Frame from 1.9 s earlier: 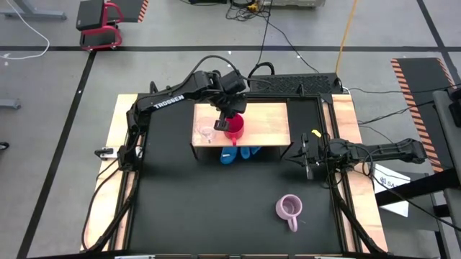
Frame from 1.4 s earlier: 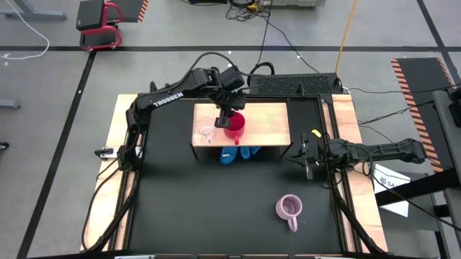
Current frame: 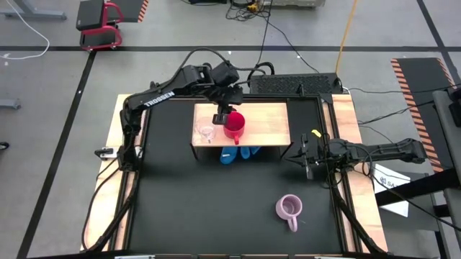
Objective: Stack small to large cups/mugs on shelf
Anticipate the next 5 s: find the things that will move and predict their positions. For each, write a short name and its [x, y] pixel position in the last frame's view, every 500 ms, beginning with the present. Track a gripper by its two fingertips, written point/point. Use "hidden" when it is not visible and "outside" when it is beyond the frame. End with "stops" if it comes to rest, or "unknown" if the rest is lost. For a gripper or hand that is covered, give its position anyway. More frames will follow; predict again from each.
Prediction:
left gripper: [233, 113]/[236, 109] [229, 111]/[233, 106] [222, 116]/[224, 112] [214, 121]/[215, 117] [208, 126]/[209, 124] [203, 137]/[204, 135] [196, 148]/[197, 146] [193, 157]/[193, 155] [190, 160]/[190, 159] [187, 162]/[187, 160] [187, 162]/[187, 160]

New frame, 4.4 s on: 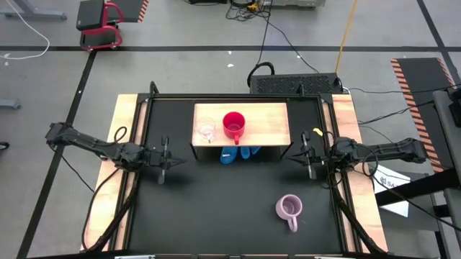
right gripper: [287, 159]/[287, 157] [287, 158]/[287, 156] [290, 160]/[290, 158] [289, 166]/[288, 160] [288, 174]/[286, 165] [291, 191]/[287, 181] [290, 198]/[285, 190] [290, 200]/[284, 194] [289, 200]/[285, 195] [288, 199]/[286, 196] [286, 197]/[284, 194]

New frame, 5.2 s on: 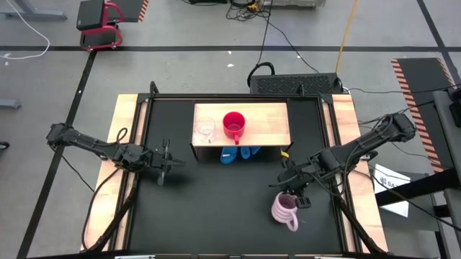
lilac ribbed mug: [285, 209] [287, 202] [289, 196] [290, 194] [289, 196] [282, 189] [276, 180] [273, 167] [269, 153] [269, 141] [269, 134]
right gripper: [285, 195]/[283, 192] [285, 187]/[284, 183] [290, 181]/[288, 178] [292, 180]/[290, 176] [291, 181]/[289, 178] [286, 174]/[284, 171] [281, 166]/[280, 162] [278, 152]/[277, 148] [274, 138]/[274, 134] [273, 125]/[272, 121] [270, 121]/[271, 117]

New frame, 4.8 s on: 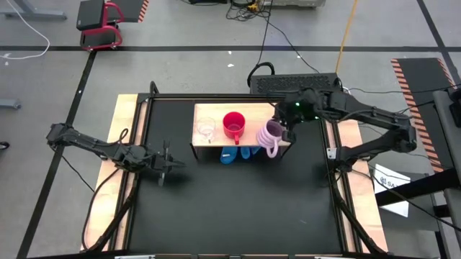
right gripper: [272, 122]/[272, 118] [269, 119]/[269, 116] [267, 118]/[267, 115] [267, 119]/[267, 116] [267, 120]/[267, 116] [267, 122]/[267, 115] [268, 120]/[267, 111] [274, 119]/[273, 112] [281, 123]/[282, 119] [288, 135]/[288, 132] [291, 144]/[291, 142]

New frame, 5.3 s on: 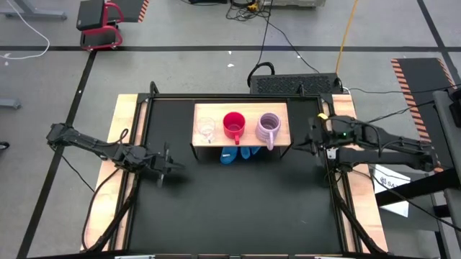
left gripper: [184, 169]/[185, 166] [184, 169]/[184, 167] [184, 168]/[185, 165] [184, 168]/[185, 165] [184, 168]/[184, 165] [184, 163]/[185, 160] [185, 158]/[185, 155] stops
right gripper: [291, 148]/[291, 146] [290, 156]/[290, 155] [290, 165]/[290, 163] [288, 167]/[288, 166] [287, 169]/[287, 168] [286, 164]/[286, 163] [285, 159]/[285, 158] [285, 155]/[285, 153] [285, 156]/[285, 155] stops

